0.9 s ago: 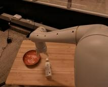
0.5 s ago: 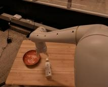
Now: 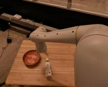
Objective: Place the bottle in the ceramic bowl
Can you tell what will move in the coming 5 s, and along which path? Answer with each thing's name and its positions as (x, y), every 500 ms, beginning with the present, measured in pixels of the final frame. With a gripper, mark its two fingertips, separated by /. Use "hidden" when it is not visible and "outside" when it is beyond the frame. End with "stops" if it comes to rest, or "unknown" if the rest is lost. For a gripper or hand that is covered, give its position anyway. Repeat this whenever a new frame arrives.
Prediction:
robot's right gripper: (38, 57)/(48, 56) (38, 57)/(48, 56) (38, 57)/(48, 56) (38, 57)/(48, 56) (39, 58)/(49, 57) (43, 61)/(53, 60) (42, 64)/(53, 63) (42, 66)/(52, 65) (42, 67)/(52, 66) (42, 69)/(52, 67) (43, 69)/(52, 68)

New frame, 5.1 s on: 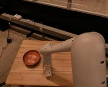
small white plastic bottle: (48, 69) (48, 69) (48, 68) (48, 63) (43, 57) (36, 56) (33, 56) (31, 55) (31, 54) (31, 55) (31, 56)
robot's right gripper: (43, 69)/(52, 68) (43, 69)/(52, 68) (46, 68)/(49, 68) (48, 63)/(49, 63) (43, 58)/(44, 58) (36, 56)/(37, 56) (32, 56)/(34, 56) (26, 57)/(36, 53) (25, 56)/(36, 52) stops

